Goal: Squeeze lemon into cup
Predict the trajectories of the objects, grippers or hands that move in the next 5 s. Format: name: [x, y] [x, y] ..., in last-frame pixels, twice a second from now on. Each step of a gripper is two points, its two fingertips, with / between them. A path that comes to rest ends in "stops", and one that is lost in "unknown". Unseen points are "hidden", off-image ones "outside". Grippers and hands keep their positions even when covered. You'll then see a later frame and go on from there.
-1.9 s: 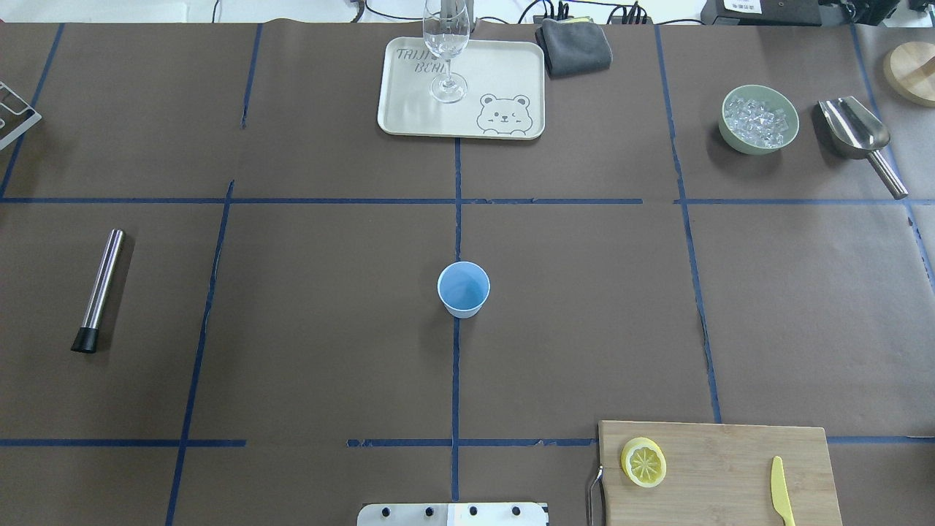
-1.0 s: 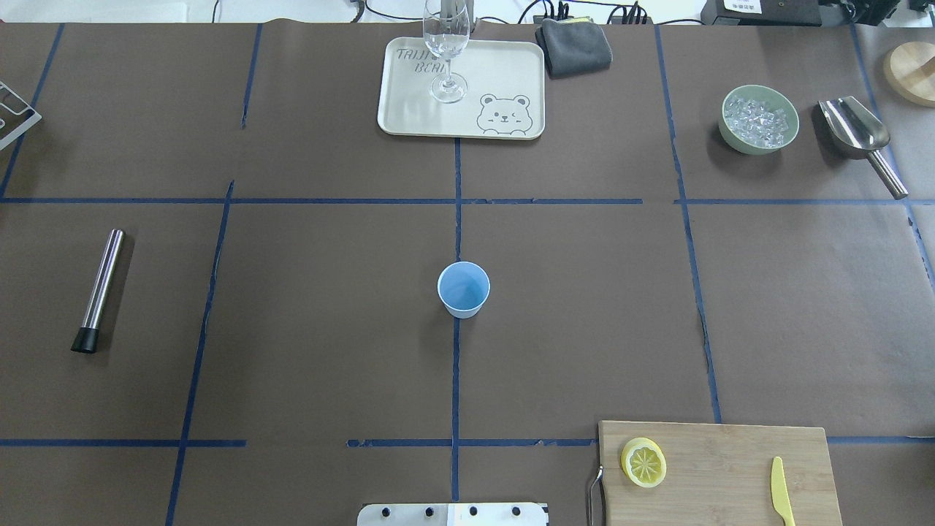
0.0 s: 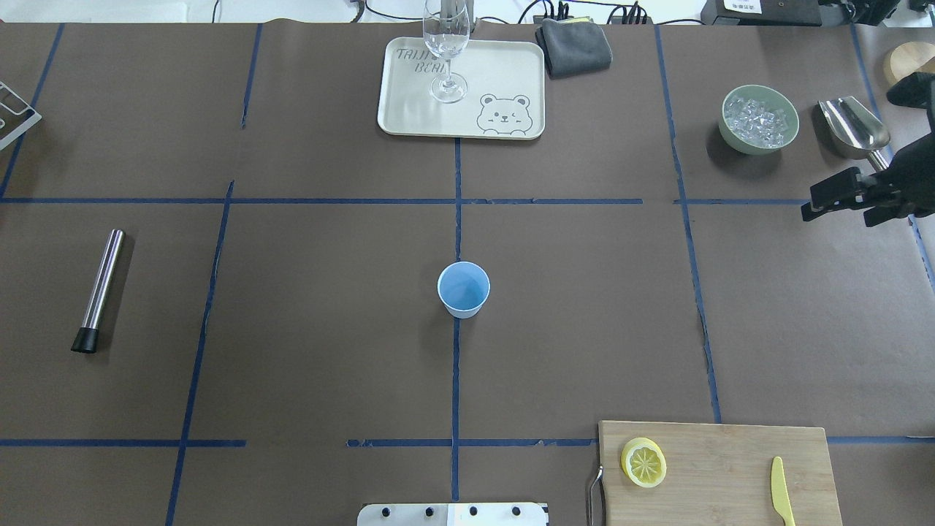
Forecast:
robot's right gripper: [802, 217]/[859, 222] [717, 272]/[774, 281] [650, 353]/[708, 357] [619, 427]/[677, 426] [613, 458]/[671, 455] [613, 465]/[671, 461] [612, 466]/[670, 461] [614, 461]/[671, 457] [614, 460]/[667, 456] [619, 457]/[658, 454] [623, 445]/[659, 443]

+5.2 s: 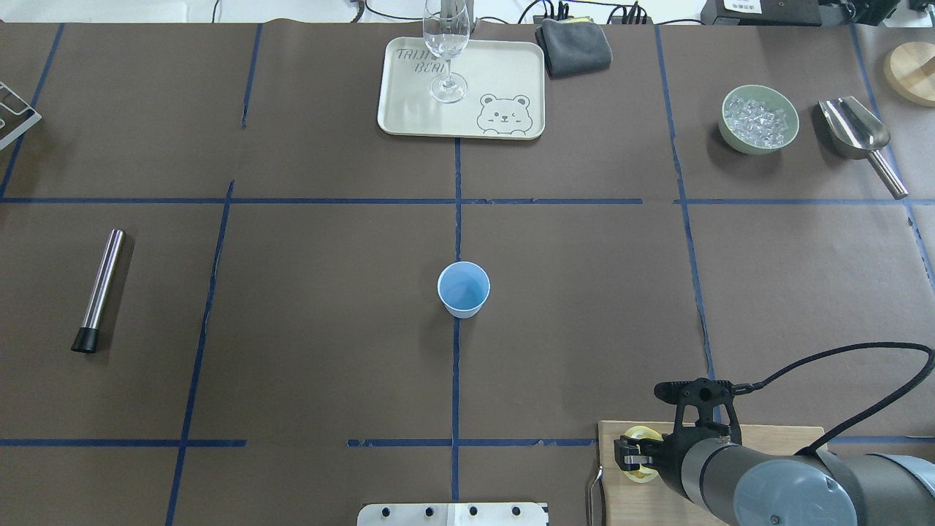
lemon slice: [643, 447] [641, 442] [637, 438] [630, 428] [624, 418] [552, 372] [503, 321] [469, 277] [468, 282] [467, 289] [465, 296]
robot's right gripper: [623, 441]/[660, 440] [626, 438]/[653, 437] [627, 437]/[644, 437] [624, 423]/[644, 423] [608, 406]/[629, 408] [535, 363]/[559, 366] [491, 302]/[516, 305] [458, 260]/[482, 262] [455, 267]/[479, 270] [454, 274]/[482, 276] [438, 271]/[493, 275]

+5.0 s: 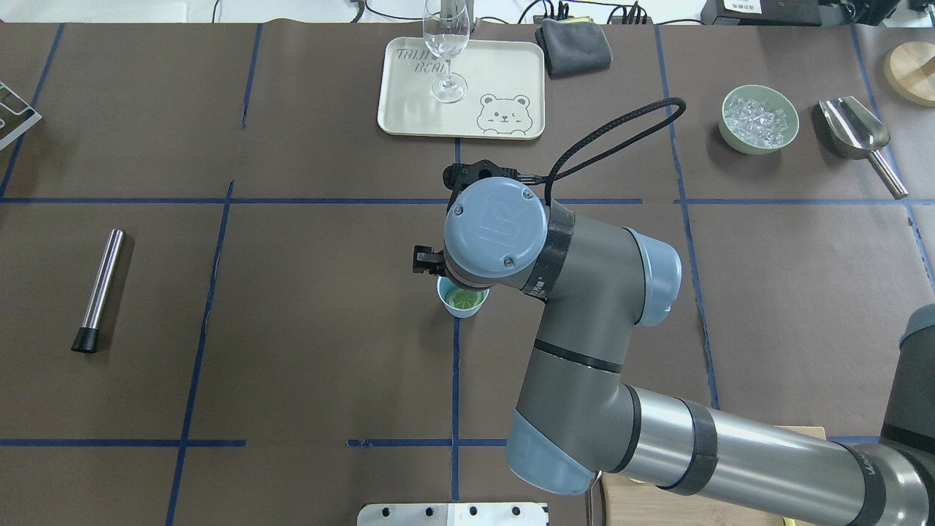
robot's left gripper: outside outside outside/[40, 191] [28, 222]/[86, 229] [50, 250]/[107, 254] [60, 260]/[115, 265] [74, 256]/[126, 261] [78, 258]/[128, 263] [81, 262]/[129, 268] [87, 266]/[126, 270] [102, 265]/[118, 267]
robot's right gripper: [438, 271]/[493, 275] [473, 245]/[535, 249] [601, 185]/[665, 182] [763, 144]/[826, 135] [871, 139]/[930, 128] [896, 142]/outside stops

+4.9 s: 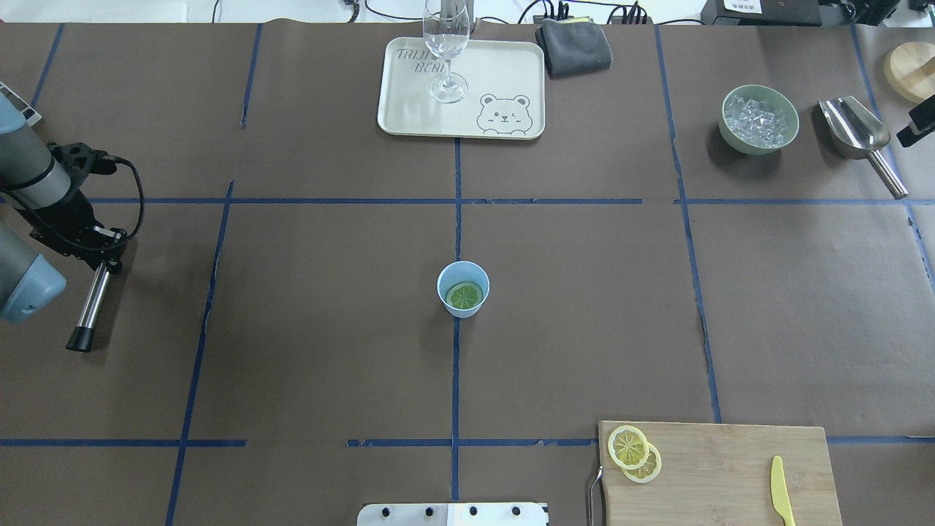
steel muddler with black tip: [96, 291] [91, 250] [115, 181] [214, 148] [304, 115] [349, 100] [401, 132] [418, 154] [440, 191] [454, 217] [460, 237]
robot's left gripper: [102, 267]/[117, 269] [91, 226]/[107, 228] [93, 124]/[112, 130] [214, 109]/[234, 114] [301, 83]/[321, 88] [360, 84]/[381, 89] [405, 115]/[426, 120] [408, 137]/[428, 142] [427, 177]/[447, 182] [444, 191]/[464, 197] [450, 211]/[469, 217]
robot's right gripper: [899, 144]/outside [903, 141]/outside [921, 131]/outside [925, 145]/outside [930, 153]/outside outside outside outside stops

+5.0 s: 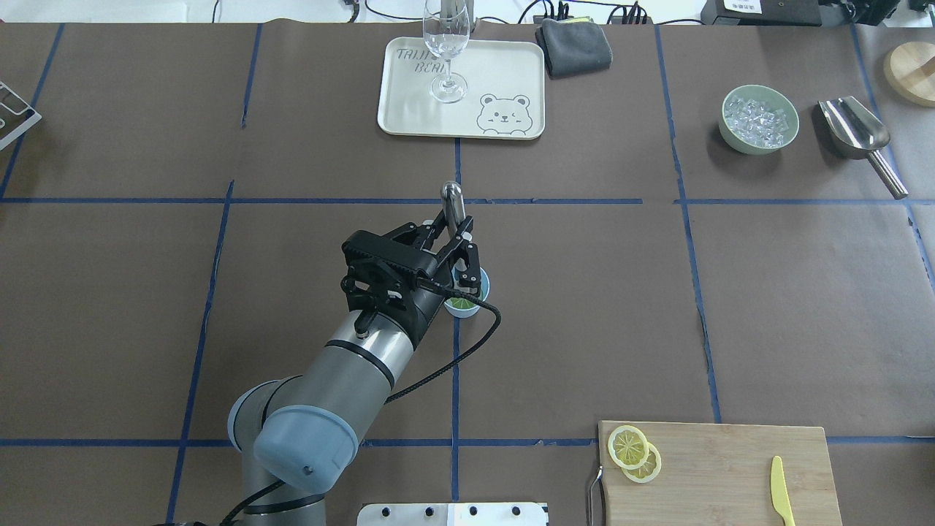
steel muddler with black tip: [460, 238] [461, 246] [461, 252] [459, 257] [462, 257] [466, 225] [435, 165] [349, 159] [268, 222] [212, 247] [156, 271]
robot's left gripper: [450, 212]/[469, 218] [453, 225]/[472, 232] [451, 233]/[469, 239] [451, 236]/[469, 243] [457, 229]/[475, 237] [461, 202]/[481, 212] [438, 129]/[458, 142] [345, 131]/[360, 144] [274, 202]/[289, 211] [204, 221]/[220, 224] [147, 243]/[166, 243]

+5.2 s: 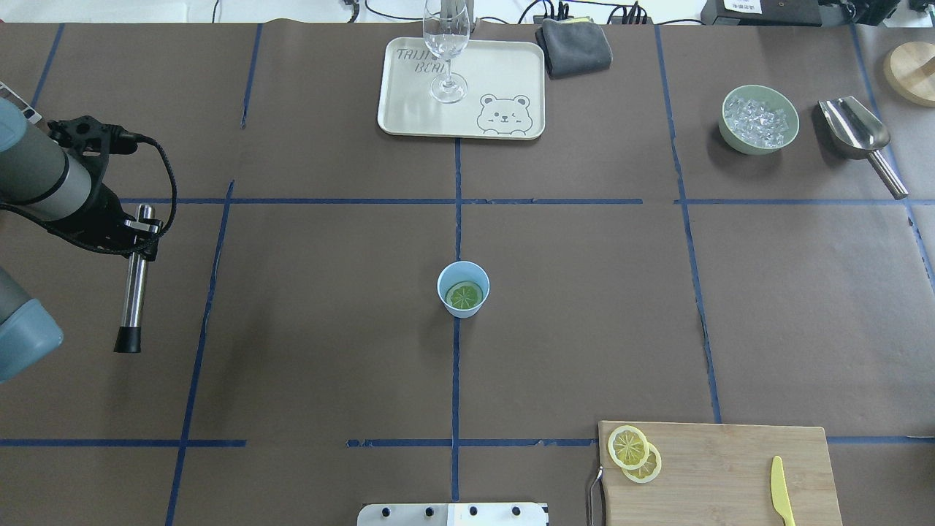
steel muddler with black tip: [137, 279] [109, 287] [85, 293] [76, 294] stops
robot's left gripper: [136, 250]/[154, 252] [99, 261]/[117, 265] [81, 270]/[99, 273] [72, 268]/[92, 271] [53, 261]/[109, 267] [37, 195]/[102, 199] outside/[44, 124] outside outside outside outside

